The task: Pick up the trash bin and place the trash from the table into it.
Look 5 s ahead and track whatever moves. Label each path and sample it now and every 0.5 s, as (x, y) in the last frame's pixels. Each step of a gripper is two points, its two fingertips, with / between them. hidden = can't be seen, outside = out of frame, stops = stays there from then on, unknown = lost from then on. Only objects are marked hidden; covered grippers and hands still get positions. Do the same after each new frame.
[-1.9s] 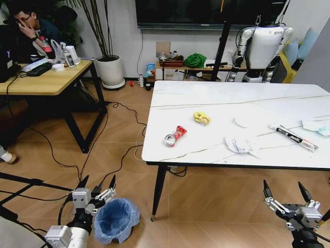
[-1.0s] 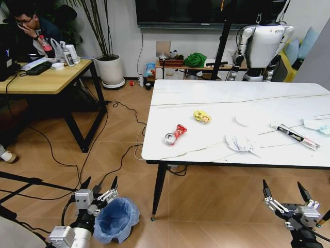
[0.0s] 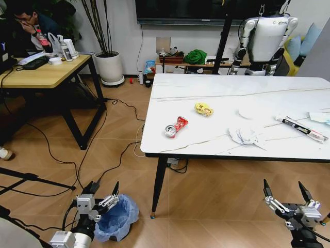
trash bin with blue liner: (115, 218) (115, 217) (115, 215) (114, 214) (114, 213) (113, 211) (112, 210) (110, 208) (109, 207) stops
crumpled white paper: (246, 135) (249, 131) (251, 127) (254, 123) (256, 118) (260, 113) (262, 109) (265, 103) (268, 98) (270, 95) (271, 93)
crushed red soda can: (176, 127) (176, 123) (177, 119) (177, 115) (178, 111) (178, 106) (179, 101) (179, 96) (180, 90) (180, 86) (180, 85)
robot's left gripper: (93, 183)/(116, 183) (94, 183)/(117, 184) (94, 183)/(118, 184) (94, 184)/(118, 184) (93, 185)/(116, 185) (91, 188)/(114, 188) (89, 191)/(113, 190) (88, 194)/(111, 193) (88, 196)/(111, 196) (85, 202)/(107, 200) (72, 208)/(93, 203)
robot's right gripper: (296, 182)/(266, 181) (296, 181)/(267, 181) (297, 181)/(267, 181) (296, 182)/(267, 181) (293, 183)/(264, 183) (285, 186)/(257, 186) (285, 186)/(258, 186) (282, 187)/(256, 187) (282, 188)/(255, 188) (276, 188)/(250, 188) (259, 192)/(235, 194)

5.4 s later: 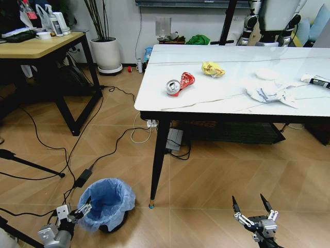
trash bin with blue liner: (107, 205) (107, 205) (107, 205) (111, 209) (125, 213) (140, 214) (147, 214) (152, 213) (159, 216) (168, 219) (170, 219)
robot's left gripper: (70, 206)/(89, 199) (76, 208)/(92, 201) (80, 206)/(87, 203) (84, 206)/(84, 206) (100, 201)/(101, 201) (113, 197)/(113, 197) (125, 200)/(125, 200) (123, 194)/(123, 194) (129, 197)/(130, 197) (139, 202)/(139, 202) (136, 203)/(136, 203)
robot's right gripper: (259, 194)/(235, 197) (259, 193)/(235, 196) (259, 193)/(235, 196) (260, 192)/(236, 195) (262, 191)/(237, 194) (267, 189)/(242, 192) (270, 189)/(244, 193) (270, 188)/(243, 192) stops

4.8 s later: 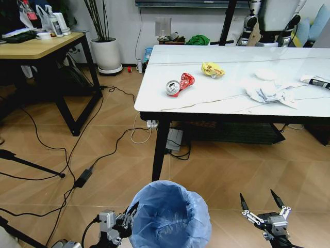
trash bin with blue liner: (170, 219) (171, 220) (172, 219) (173, 219) (173, 219) (173, 219) (175, 221) stops
crumpled white paper: (271, 92) (271, 92) (268, 98) (265, 103) (261, 109) (258, 115) (256, 119) (253, 124) (250, 128) (248, 133) (246, 136)
crushed red soda can: (180, 84) (180, 84) (180, 90) (179, 95) (178, 101) (178, 106) (177, 111) (177, 115) (177, 119) (176, 124) (176, 128)
robot's right gripper: (268, 190)/(242, 195) (268, 189)/(242, 194) (268, 189)/(242, 193) (269, 189)/(243, 193) (270, 188)/(243, 192) (272, 187)/(245, 191) (277, 185)/(249, 188) stops

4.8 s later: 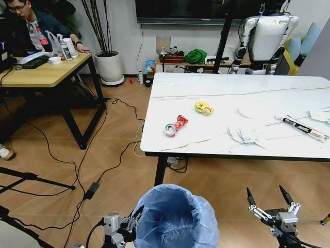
trash bin with blue liner: (176, 223) (176, 223) (175, 223) (174, 223) (170, 220) (164, 219) (165, 222) (163, 223) (159, 221) (156, 219) (156, 219)
crumpled white paper: (246, 135) (245, 138) (243, 142) (241, 145) stops
crushed red soda can: (176, 126) (176, 130) (175, 133) (175, 136) stops
robot's left gripper: (141, 207)/(141, 207) (141, 207)/(141, 207) (140, 207)/(140, 207) (139, 207)/(140, 207) (136, 205)/(136, 205) (133, 204)/(133, 204) (132, 210)/(132, 210) (128, 210)/(128, 210) (125, 212)/(126, 212) (122, 209)/(122, 209) (122, 209)/(122, 209)
robot's right gripper: (277, 186)/(249, 189) (277, 186)/(250, 189) (277, 186)/(250, 189) (277, 185)/(249, 188) (277, 185)/(249, 188) (278, 185)/(250, 189) (280, 165)/(253, 169) (272, 148)/(249, 150) (274, 144)/(254, 141) (259, 147)/(241, 143) (254, 146)/(244, 144)

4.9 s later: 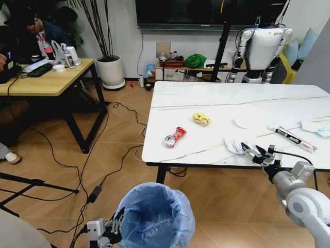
trash bin with blue liner: (155, 219) (157, 221) (163, 225) (163, 222) (165, 220) (166, 218) (175, 221) (172, 221) (164, 221) (160, 219) (157, 217)
crumpled white paper: (240, 146) (239, 147) (218, 152) (184, 175) (172, 203) (165, 225) (171, 229) (169, 229) (160, 230) (157, 228) (155, 226)
robot's left gripper: (122, 209)/(122, 209) (124, 211)/(124, 211) (130, 215)/(130, 214) (131, 212)/(131, 212) (132, 210)/(132, 210) (133, 210)/(134, 210) (141, 212)/(141, 212) (139, 212)/(139, 212) (130, 214)/(130, 214) (126, 212)/(126, 212) (124, 211)/(124, 211)
robot's right gripper: (256, 146)/(243, 144) (249, 146)/(247, 145) (228, 146)/(228, 146) (195, 170)/(195, 170) (178, 195)/(178, 195) (179, 196)/(174, 206) (215, 148)/(197, 162) (221, 138)/(204, 145) (201, 135)/(185, 142) (186, 132)/(171, 139) (177, 133)/(163, 139)

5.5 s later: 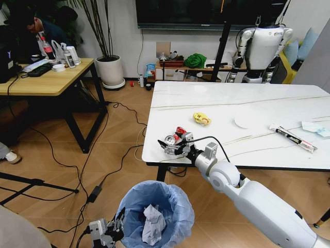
trash bin with blue liner: (155, 215) (156, 215) (157, 215) (158, 216) (160, 216) (162, 213) (166, 213) (167, 212) (166, 211) (169, 212) (171, 214)
crumpled white paper: (154, 224) (154, 224) (154, 224) (156, 224) (158, 225) (161, 220) (165, 220) (166, 218) (167, 216) (168, 218) (168, 219)
crushed red soda can: (175, 137) (173, 138) (171, 140) (172, 138) (174, 134) (180, 144) (183, 160) (182, 173) (180, 187) (177, 207) (174, 227)
robot's left gripper: (123, 210)/(123, 210) (123, 210)/(123, 209) (123, 209)/(123, 209) (124, 209)/(124, 209) (126, 209)/(126, 209) (130, 207)/(130, 207) (135, 205)/(135, 205) (135, 202)/(135, 202) (136, 202)/(136, 202) (136, 204)/(136, 204) (140, 206)/(140, 206)
robot's right gripper: (174, 133)/(160, 141) (170, 137)/(163, 141) (167, 139)/(167, 139) (169, 137)/(169, 137) (171, 131)/(171, 131) (176, 137)/(176, 137) (181, 161)/(181, 161) (180, 180)/(180, 180) (179, 184)/(178, 184) (184, 173)/(175, 184) (217, 132)/(200, 139)

